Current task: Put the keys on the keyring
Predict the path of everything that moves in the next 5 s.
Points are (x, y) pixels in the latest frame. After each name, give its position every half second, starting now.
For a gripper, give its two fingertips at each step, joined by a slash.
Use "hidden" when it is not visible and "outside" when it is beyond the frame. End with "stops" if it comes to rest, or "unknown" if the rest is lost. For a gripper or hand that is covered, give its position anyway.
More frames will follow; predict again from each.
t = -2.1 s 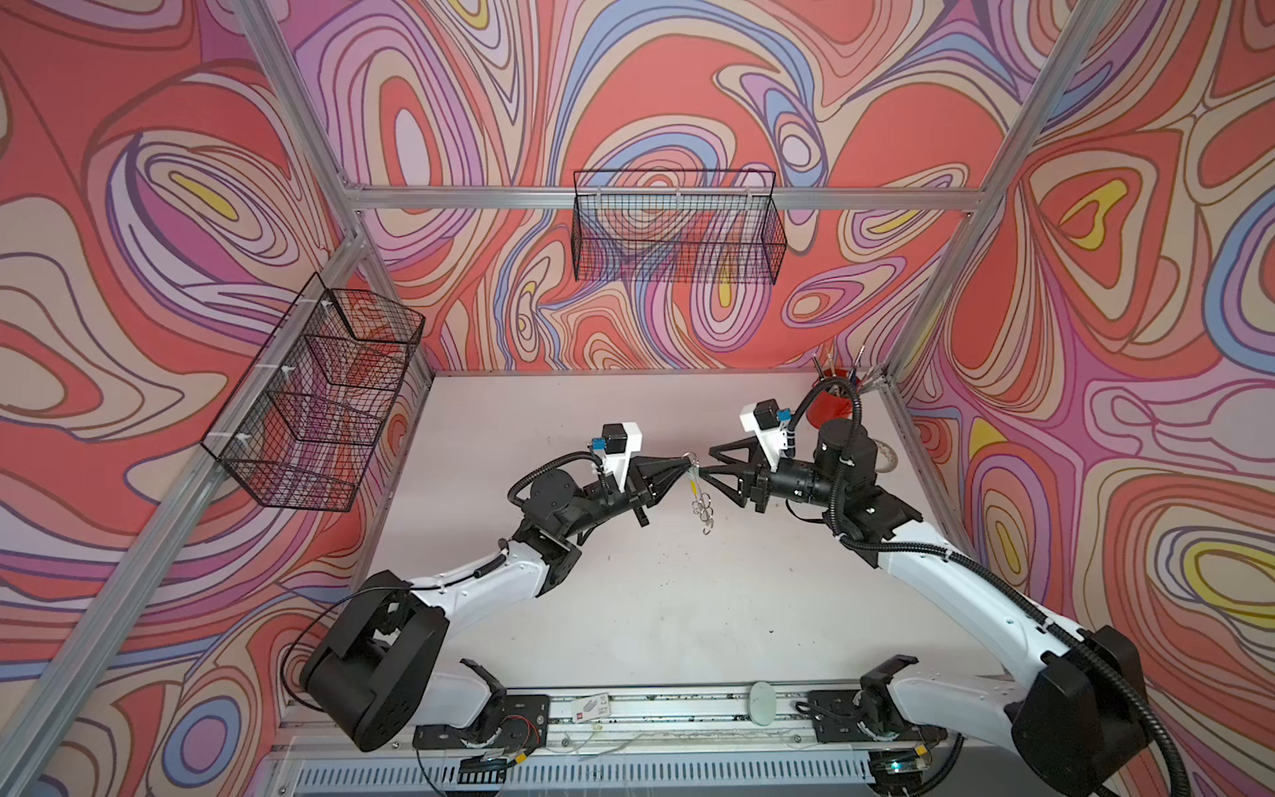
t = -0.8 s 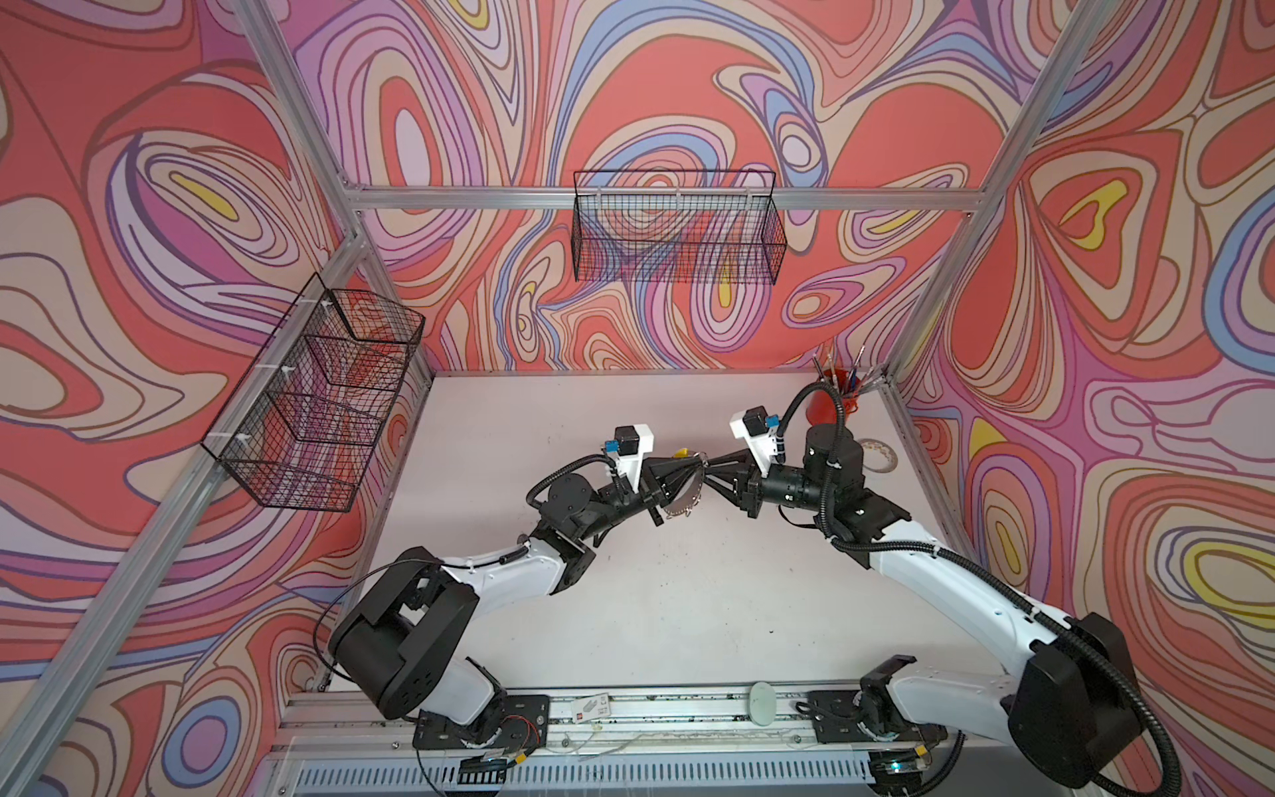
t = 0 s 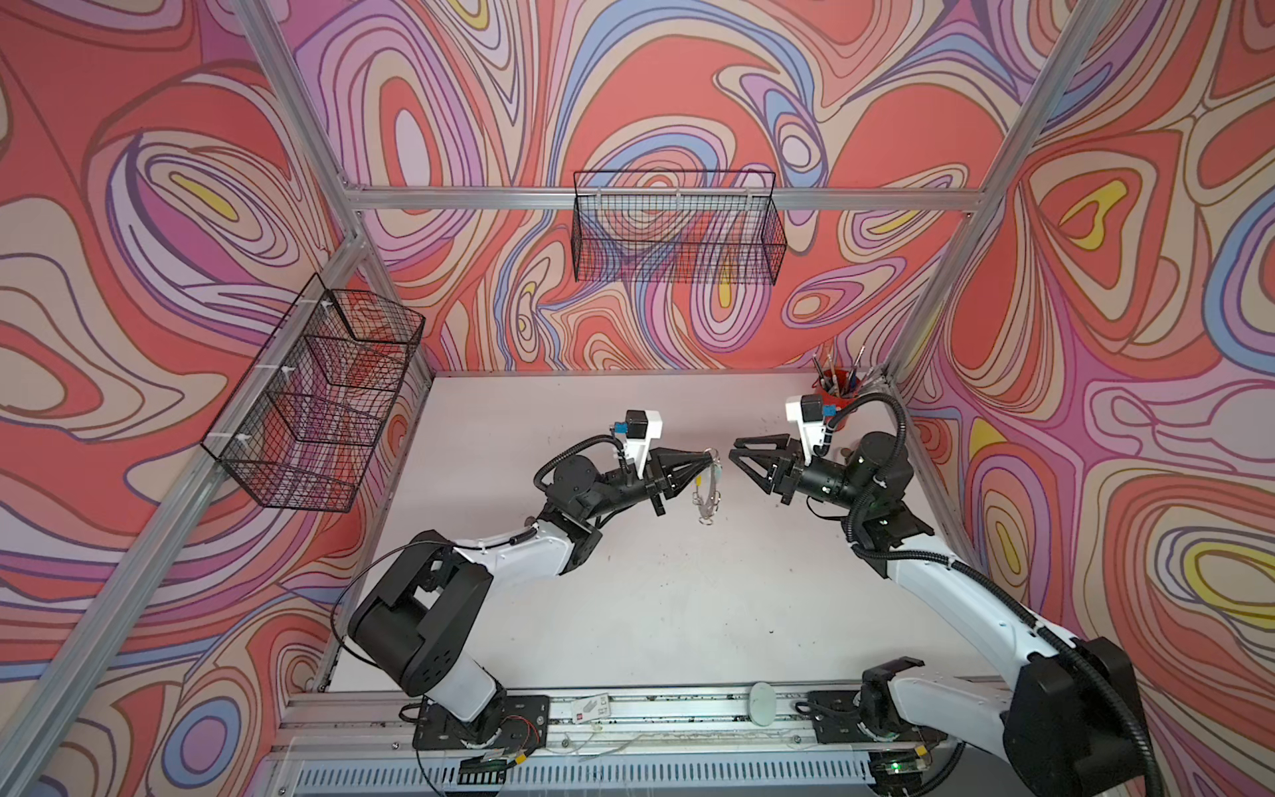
left gripper: (711, 456)/(709, 462) (717, 456)/(715, 462) (719, 458)/(717, 464) (717, 457)/(715, 463) (712, 460)/(711, 469) (695, 459)/(698, 482) (699, 473)/(703, 499) (704, 483)/(704, 494) (700, 475)/(698, 482) (696, 466)/(694, 472) (698, 463)/(696, 469)
right gripper: (735, 442)/(729, 454) (731, 448)/(727, 460) (724, 453)/(722, 462) (719, 457)/(719, 463) (718, 463)/(718, 467) (711, 476)/(711, 481) (708, 481)/(708, 486) (706, 484)/(706, 489) (714, 472)/(710, 483) (720, 460)/(712, 476) (709, 459)/(701, 476)

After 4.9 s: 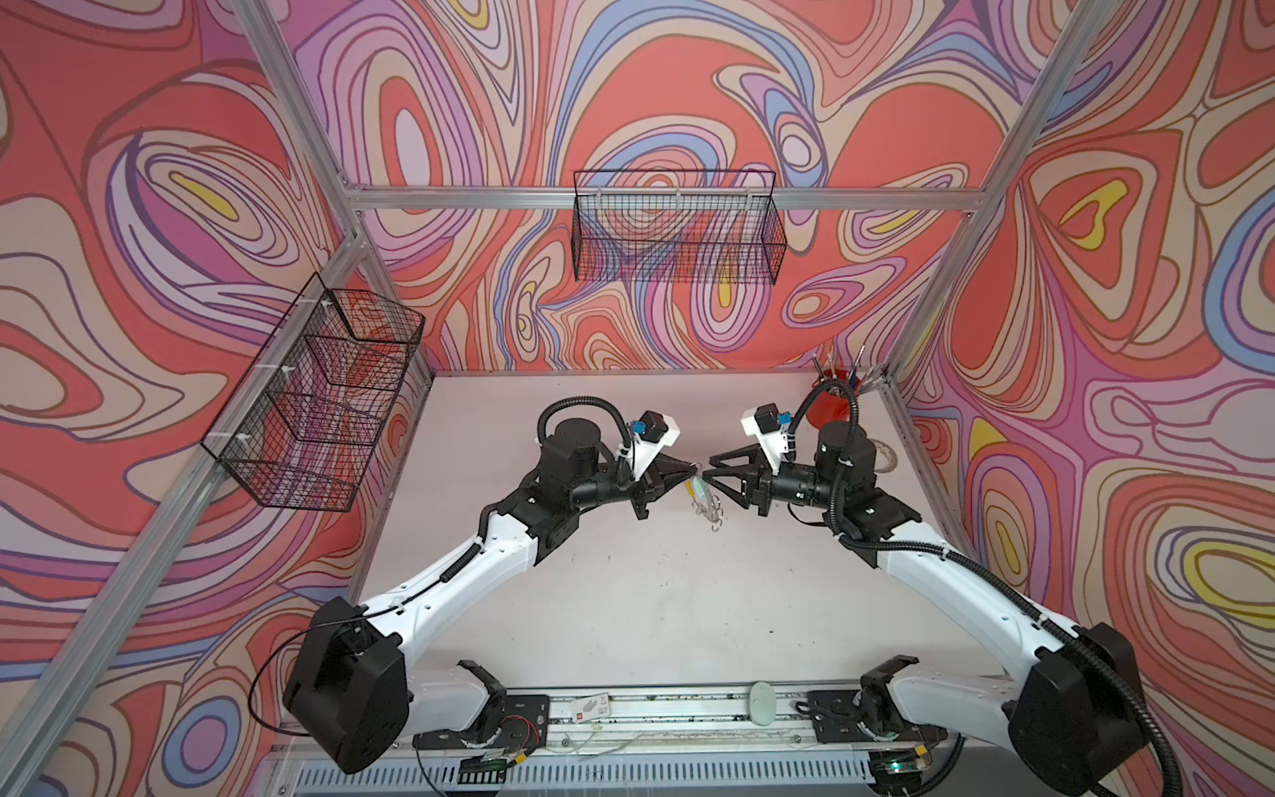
small key with teal head: (699, 488) (705, 468) (711, 462) (714, 462) (714, 466) (705, 475) (691, 491) (700, 494) (717, 494) stops
left gripper: (697, 466)/(695, 472) (703, 451)/(701, 457) (703, 452)/(701, 458) (702, 454)/(700, 460) (701, 456)/(699, 462) (696, 453)/(694, 459) (689, 468)/(687, 474) (701, 473)/(698, 479) (718, 474)/(715, 480) stops
right gripper: (709, 458)/(701, 474) (707, 464)/(698, 485) (711, 468)/(711, 476) (711, 468)/(710, 476) (710, 474)/(708, 480) (728, 470)/(714, 484) (738, 465)/(733, 476) (734, 478)/(731, 487) (728, 495)/(724, 504) stops

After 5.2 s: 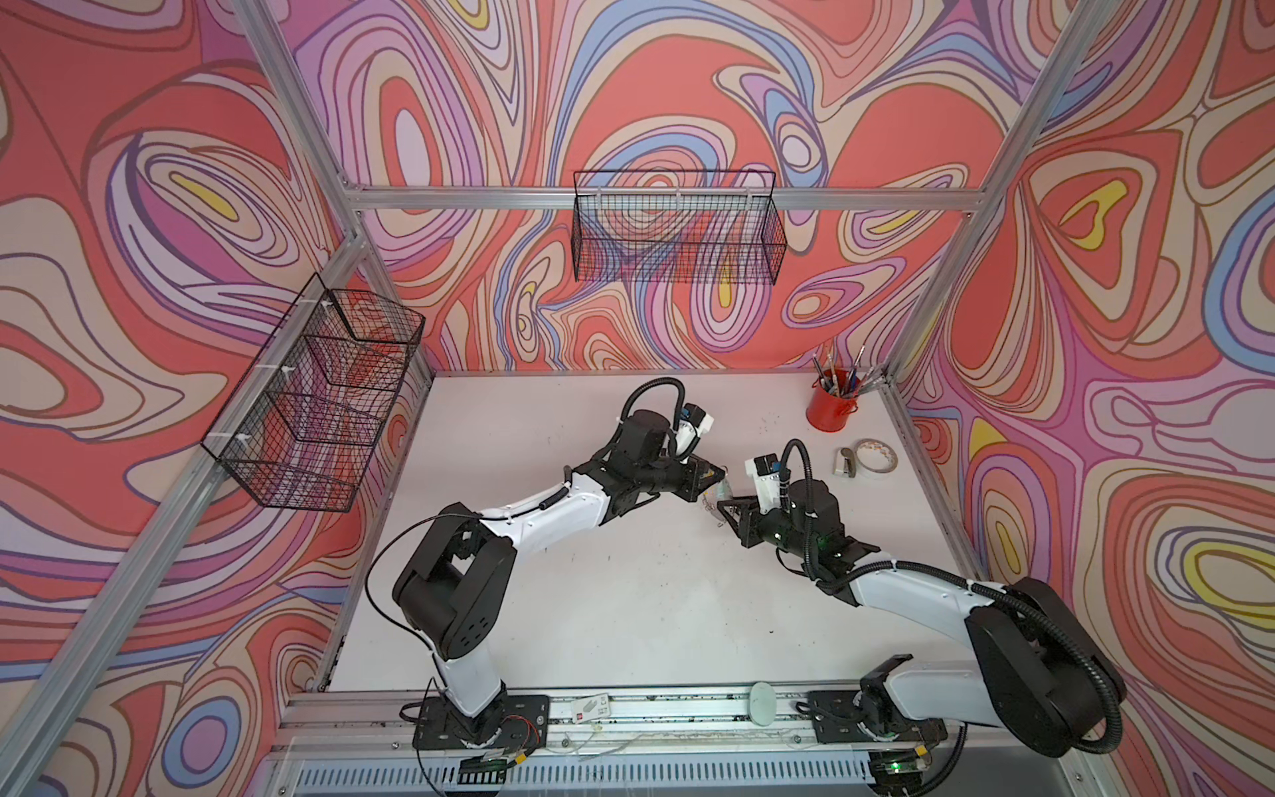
large metal keyring with yellow grip: (713, 496) (701, 496) (685, 506) (681, 508) (682, 501) (683, 494) (679, 482) (672, 469) (667, 458) stops
small key with teal head: (723, 490) (723, 484) (705, 496) (703, 493) (701, 499) (700, 505) (689, 502) (676, 497) stops
left gripper: (725, 472)/(721, 478) (715, 464)/(711, 470) (642, 454)/(653, 473) (672, 484)/(675, 506) (677, 484)/(676, 500) (682, 484)/(677, 495) (677, 474)/(673, 484) (668, 461)/(666, 471) (661, 451)/(661, 460) (661, 452)/(659, 460) (655, 462)/(651, 470)
right gripper: (719, 500)/(717, 506) (713, 500)/(711, 506) (699, 510)/(699, 516) (697, 511)/(696, 517) (721, 495)/(708, 504) (744, 479)/(721, 491) (738, 485)/(714, 497) (723, 498)/(703, 509) (708, 506)/(690, 515) (689, 494)/(675, 500) (691, 482)/(671, 488)

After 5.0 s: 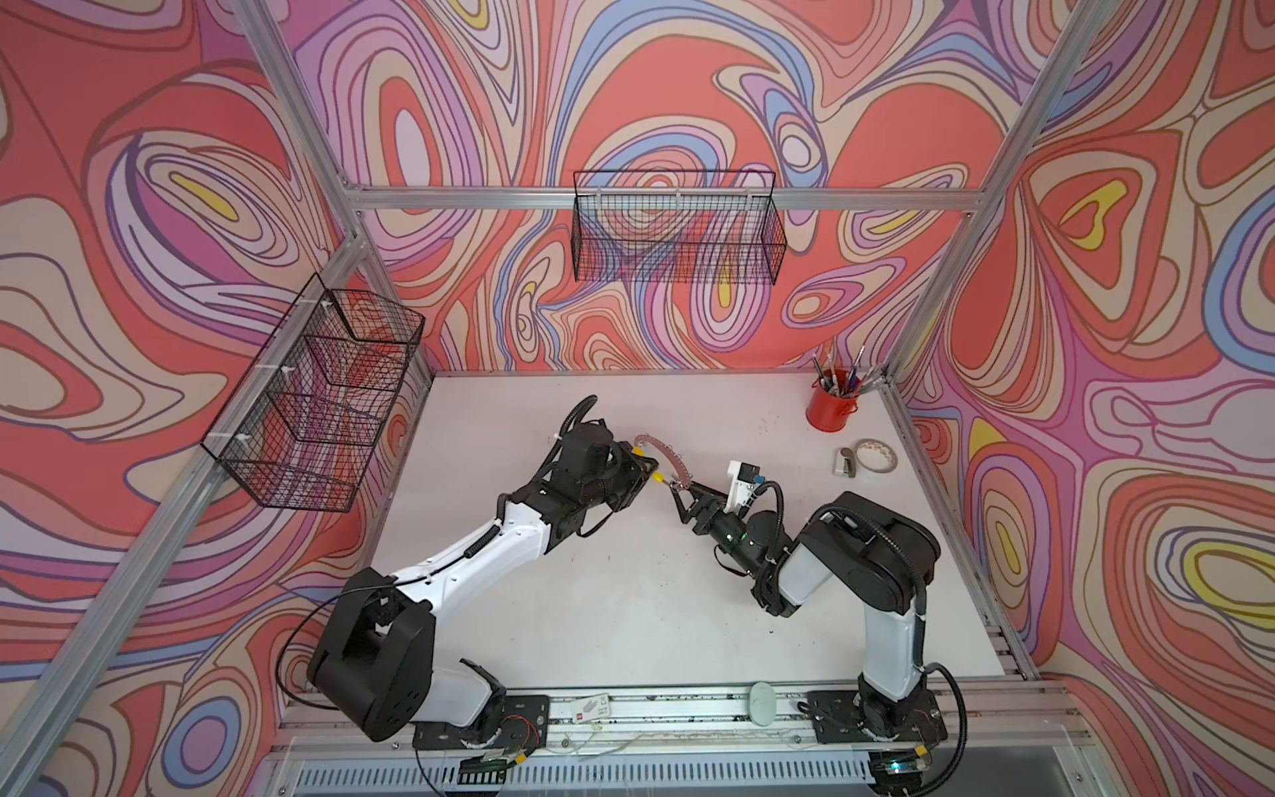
large metal keyring with yellow grip: (659, 462) (655, 458) (691, 454) (700, 489) (705, 517) (709, 531) (699, 517) (682, 499) (674, 510) stops
small key with teal head: (673, 490) (669, 488) (687, 494) (700, 521) (695, 503) (691, 494) (691, 506) (686, 531) (677, 543) stops
left gripper: (655, 462)/(651, 470) (651, 458)/(647, 466) (685, 454)/(683, 462) (694, 484)/(692, 492) (698, 514)/(696, 521) (701, 529)/(699, 535) (692, 515)/(690, 521) (677, 494)/(674, 502) (643, 484)/(643, 499) (566, 449)/(578, 481) (530, 482)/(536, 514)
right gripper: (691, 482)/(671, 488) (731, 486)/(707, 486) (729, 456)/(717, 460) (736, 483)/(728, 490) (731, 511)/(725, 520) (723, 530)/(719, 538) (726, 523)/(721, 532) (730, 511)/(722, 521) (748, 497)/(739, 513) (795, 463)/(783, 496) (823, 480)/(809, 510)

